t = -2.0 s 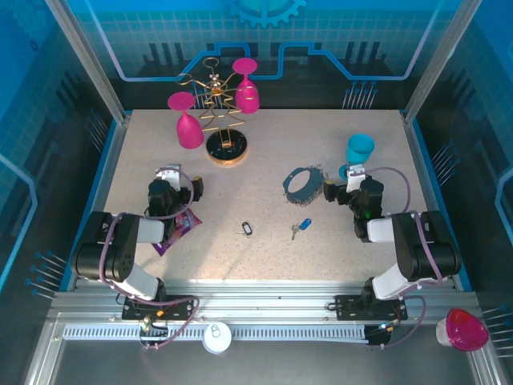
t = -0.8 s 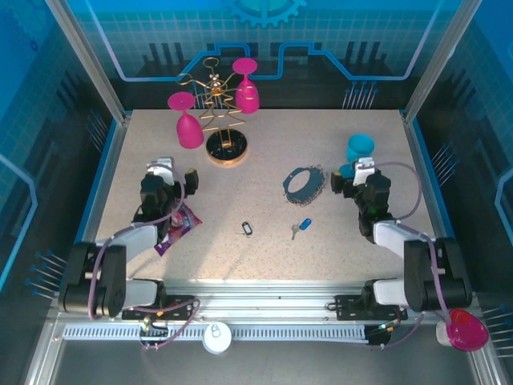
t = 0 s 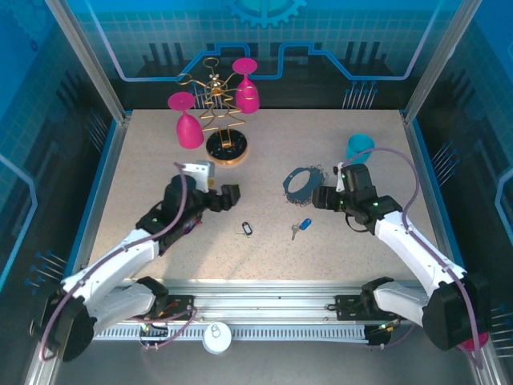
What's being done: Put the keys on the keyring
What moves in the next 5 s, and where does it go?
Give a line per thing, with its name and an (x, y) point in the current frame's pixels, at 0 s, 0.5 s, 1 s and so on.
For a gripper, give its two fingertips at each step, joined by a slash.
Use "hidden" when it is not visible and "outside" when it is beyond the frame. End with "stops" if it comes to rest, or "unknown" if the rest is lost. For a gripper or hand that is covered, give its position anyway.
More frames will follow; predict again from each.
metal keyring plate: (305, 185) (305, 185) (305, 185) (305, 185) (305, 185) (305, 185) (286, 187) (258, 195) (262, 199) (266, 199) (268, 213)
robot's left gripper: (213, 182)/(237, 186) (265, 182)/(279, 194) (287, 180)/(294, 189) (284, 190)/(291, 198) (286, 191)/(289, 195) (285, 192)/(286, 192) (277, 182)/(277, 182) (260, 172)/(261, 172) (266, 179)/(267, 179) (267, 188)/(267, 189) (269, 195)/(269, 195)
robot's right gripper: (317, 195)/(338, 196) (323, 202)/(343, 206) (324, 204)/(343, 208) (323, 205)/(342, 209) (323, 206)/(342, 210) (323, 206)/(342, 210) (319, 205)/(337, 206) (303, 192)/(319, 186) (294, 184)/(306, 171) (293, 186)/(299, 176) (281, 200)/(284, 190)

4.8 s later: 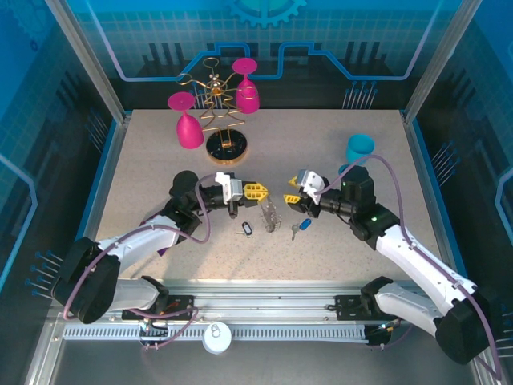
robot's left gripper: (268, 192)/(268, 192) (271, 199)/(271, 200) (271, 200)/(271, 200) (270, 191)/(270, 202) (261, 186)/(263, 199) (262, 196)/(263, 203) (264, 201)/(264, 202) (272, 204)/(272, 204) (273, 206)/(273, 207) (271, 201)/(272, 210) (269, 207)/(269, 211)
robot's right gripper: (285, 195)/(289, 184) (279, 203)/(281, 194) (273, 205)/(273, 200) (271, 201)/(271, 201) (276, 200)/(276, 199) (267, 202)/(267, 202) (274, 204)/(276, 194) (277, 208)/(278, 200) (275, 206)/(275, 204) (276, 203)/(276, 202) (271, 208)/(271, 207)

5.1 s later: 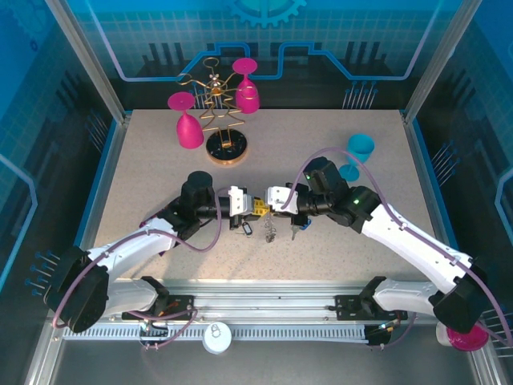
metal keyring plate: (270, 221) (269, 219) (269, 220) (269, 221) (269, 218) (269, 215) (267, 212) stops
robot's left gripper: (269, 209)/(269, 210) (268, 212)/(268, 212) (269, 212)/(269, 212) (269, 211)/(269, 211) (269, 211)/(269, 212) (269, 210)/(269, 210) (267, 201)/(267, 202) stops
robot's right gripper: (271, 209)/(271, 208) (280, 210)/(281, 202) (274, 213)/(274, 208) (273, 211)/(273, 210) (272, 211)/(272, 211) (271, 212)/(272, 209) (300, 197)/(308, 193) (302, 221)/(311, 219) (298, 226)/(306, 224) (296, 227)/(302, 226) (295, 227)/(297, 226)

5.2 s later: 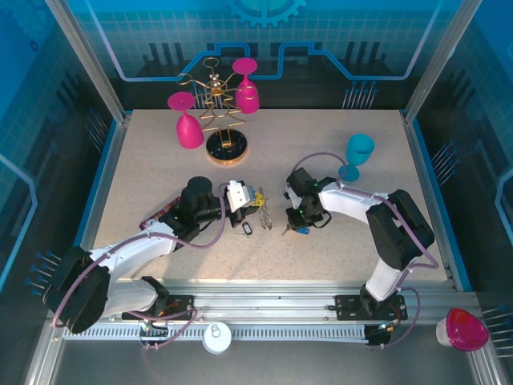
metal keyring plate: (265, 209) (265, 209) (265, 209) (265, 210) (265, 210) (265, 210) (266, 213) (268, 217) stops
key with blue tag: (296, 230) (296, 230) (295, 229) (295, 229) (296, 229) (295, 229) hidden (287, 217) (283, 218) stops
robot's left gripper: (264, 200)/(264, 200) (264, 200)/(264, 200) (264, 200)/(264, 201) (264, 201)/(264, 201) (264, 201)/(264, 201) (264, 201)/(264, 201) (265, 203)/(265, 203) (271, 213)/(271, 213) stops
robot's right gripper: (294, 226)/(297, 226) (294, 224)/(294, 224) (294, 226)/(294, 226) (293, 226)/(295, 225) (293, 227)/(295, 226) (294, 222)/(294, 222) (291, 209)/(291, 209) (284, 214)/(284, 214) (279, 217)/(279, 217) (278, 212)/(278, 212) (280, 209)/(280, 209)

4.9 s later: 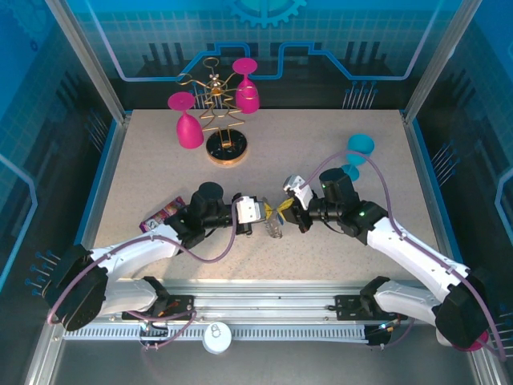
robot's right gripper: (280, 210)/(280, 209) (277, 213)/(280, 207) (285, 207)/(292, 195) (282, 212)/(284, 205) (283, 215)/(283, 214) (278, 219)/(279, 213) (278, 218)/(279, 212) (279, 215)/(279, 215) (277, 213)/(278, 212) (281, 218)/(283, 210) (277, 211)/(277, 211)

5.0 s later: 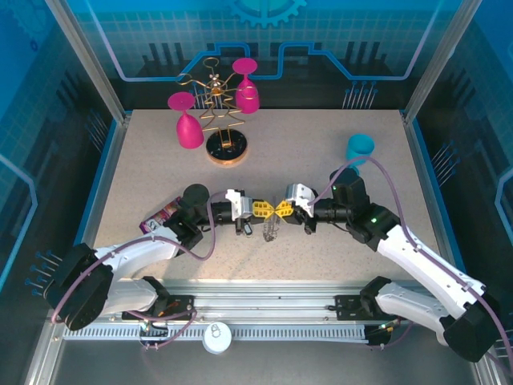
metal keyring plate: (272, 220) (277, 221) (273, 229) (275, 229) (275, 231) (274, 232) (270, 234) (270, 231) (272, 230) (269, 229) (267, 229)
key with blue tag: (276, 219) (278, 221) (276, 225) (277, 227) stops
robot's left gripper: (275, 211)/(275, 211) (276, 210)/(277, 213) (273, 219)/(273, 219) (275, 221)/(275, 221) (275, 222)/(275, 222) (275, 223)/(275, 223) (274, 222)/(274, 223) (275, 221)/(275, 222) (274, 221)/(274, 221) (273, 214)/(273, 219) (272, 219)/(272, 219)
robot's right gripper: (277, 212)/(277, 211) (279, 214)/(279, 213) (284, 213)/(287, 201) (283, 226)/(284, 219) (282, 227)/(283, 220) (281, 224)/(281, 222) (277, 226)/(278, 222) (278, 223)/(279, 216) (276, 221)/(276, 220) stops

